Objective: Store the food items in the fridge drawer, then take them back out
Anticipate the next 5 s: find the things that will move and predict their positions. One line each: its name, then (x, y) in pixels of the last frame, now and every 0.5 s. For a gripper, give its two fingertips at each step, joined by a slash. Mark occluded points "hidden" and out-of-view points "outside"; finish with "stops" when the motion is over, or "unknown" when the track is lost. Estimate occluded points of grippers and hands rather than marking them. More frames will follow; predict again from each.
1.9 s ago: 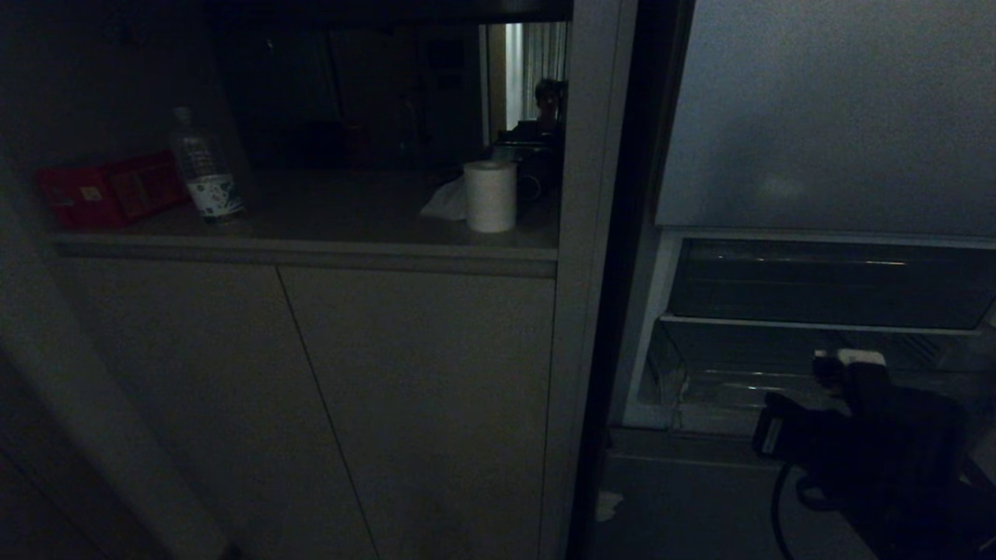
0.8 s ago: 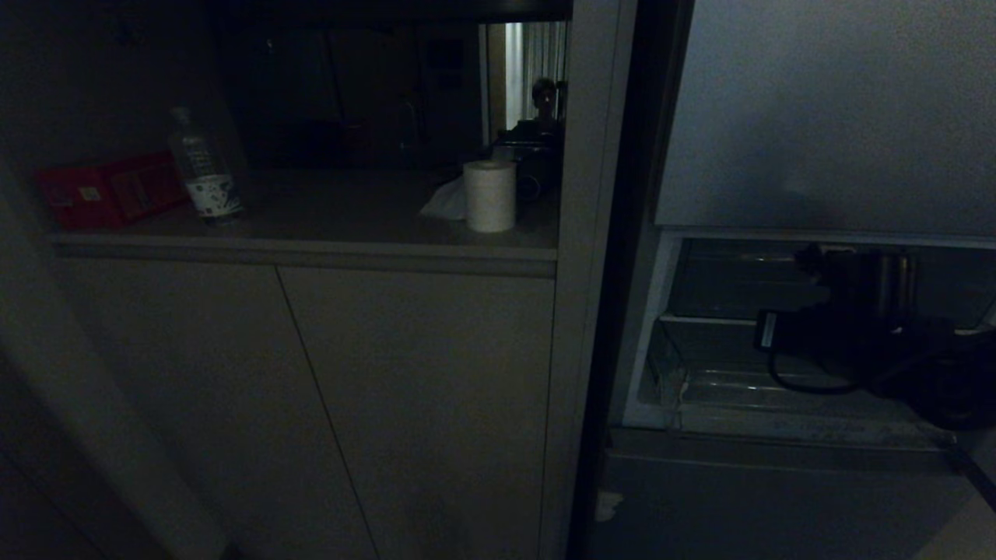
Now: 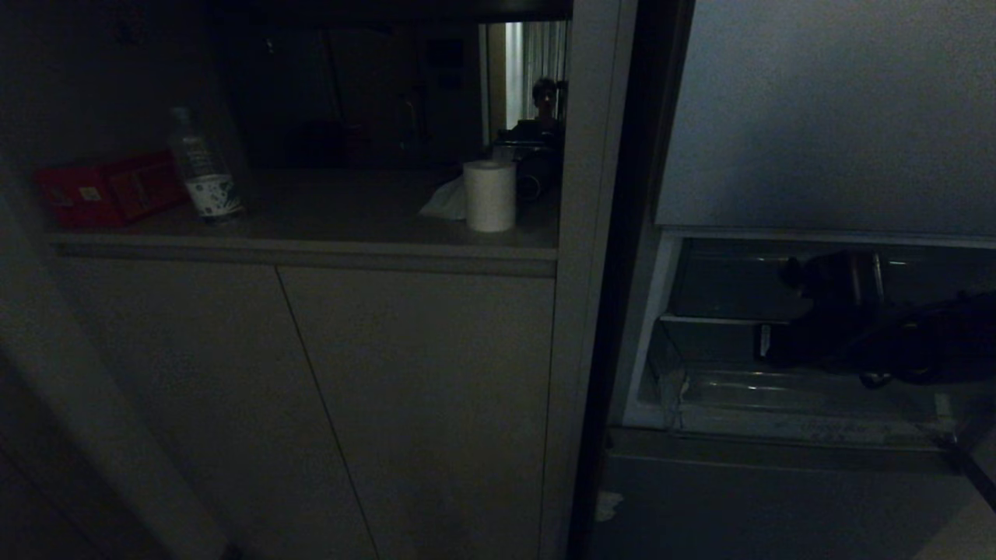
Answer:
clear plastic fridge drawer: (815, 373) (821, 382) (827, 390) (833, 399) (844, 416) (850, 425) (850, 425) (850, 425) (850, 425) (789, 411) (680, 392)
robot's right gripper: (761, 338)/(762, 339) (774, 356)/(776, 356) (797, 380)/(799, 380) (818, 399)/(819, 399) (842, 424)/(844, 424) (858, 412)/(860, 412) (919, 387)/(922, 387) outside outside stops

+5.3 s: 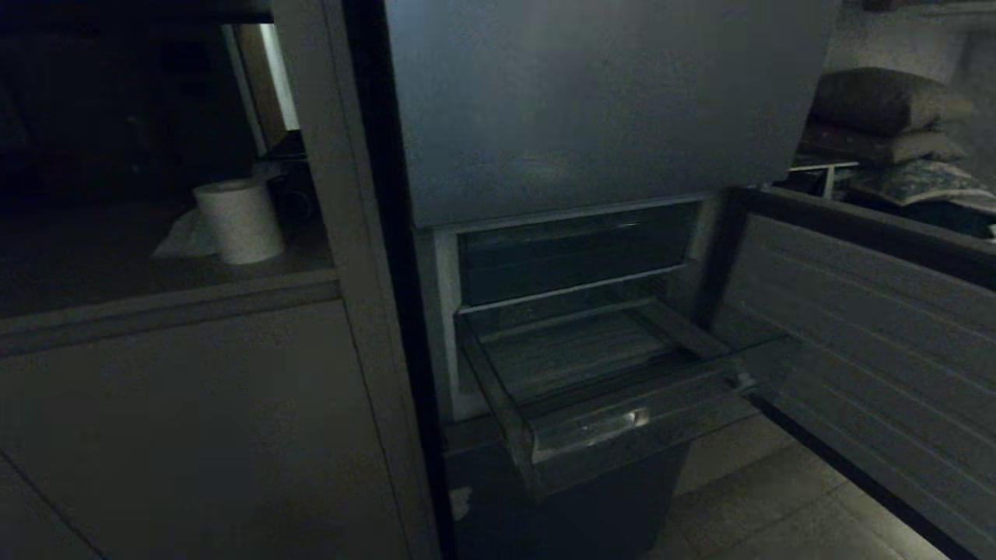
clear plastic fridge drawer: (604, 380) (481, 382) (410, 390) (396, 396) (369, 415) (342, 433) (333, 439) stops

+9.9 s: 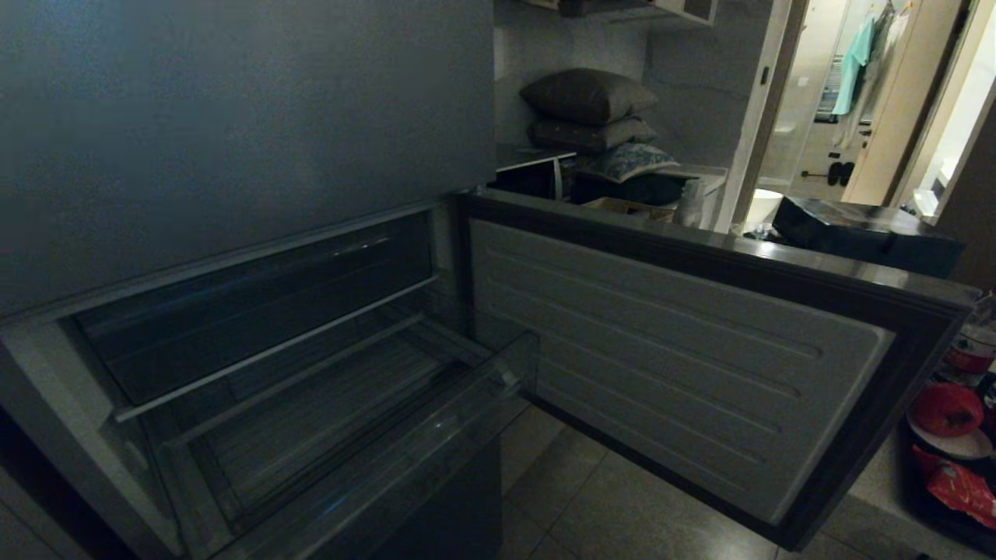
clear plastic fridge drawer: (333, 439) (333, 439) (336, 439) (370, 441) (446, 442) (522, 440) (627, 445) (703, 457) (711, 459) stops
robot's right gripper: outside outside outside outside outside outside outside outside outside (803, 395)/(834, 388) (744, 385)/(775, 381)

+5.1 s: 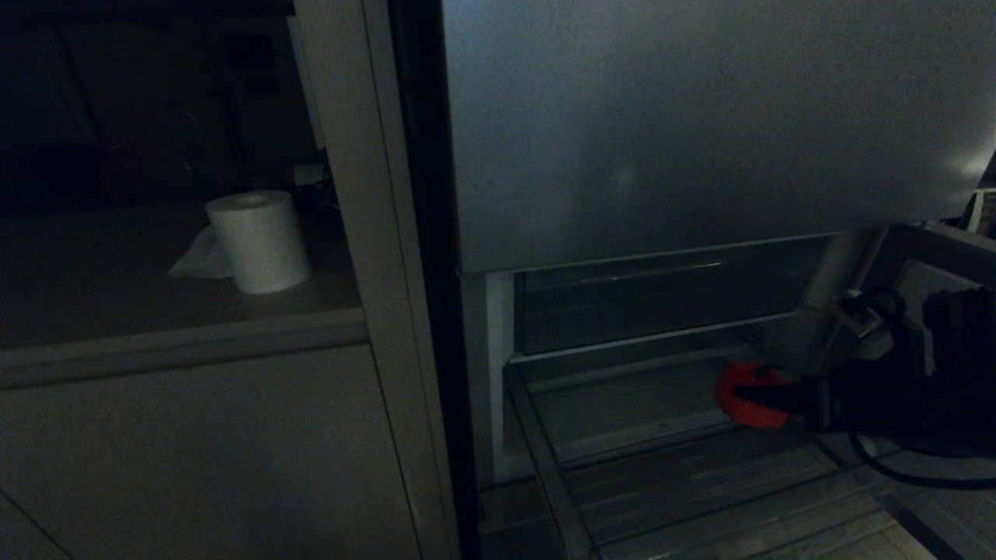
clear plastic fridge drawer: (711, 459) (711, 459) (711, 459) (711, 459) (711, 459) (711, 459) (708, 458) (610, 443) (544, 440) (490, 440) (436, 440)
small red-orange pumpkin: (755, 395) (745, 459) (743, 460) (742, 459) (742, 459) (742, 459) (740, 458) (653, 431) (594, 420) (544, 415) (495, 409)
robot's right gripper: (733, 382)/(768, 380) (734, 383)/(776, 384) (894, 372)/(895, 372) outside outside outside outside outside outside outside outside

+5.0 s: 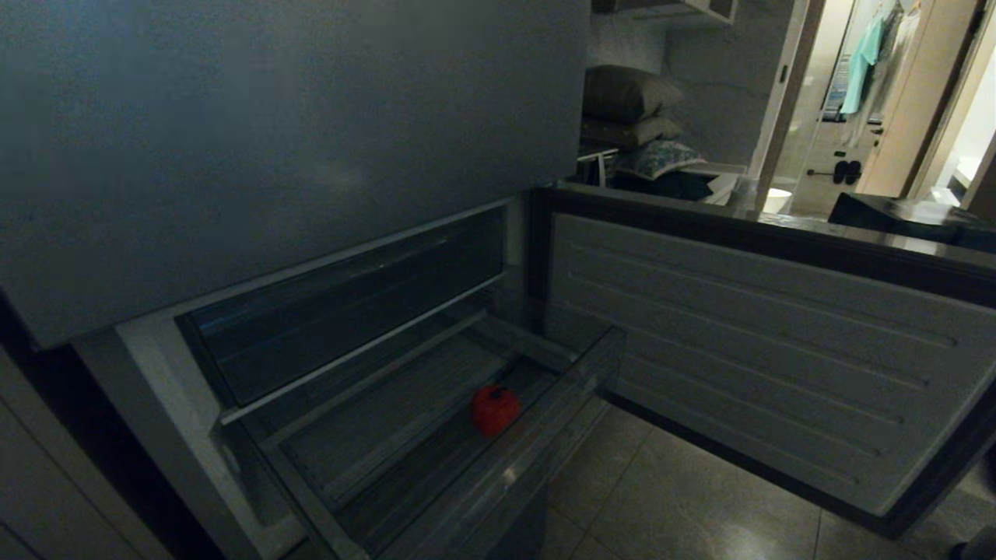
robot's right gripper: outside outside outside outside outside outside outside (974, 366)/outside (981, 373)/outside outside outside

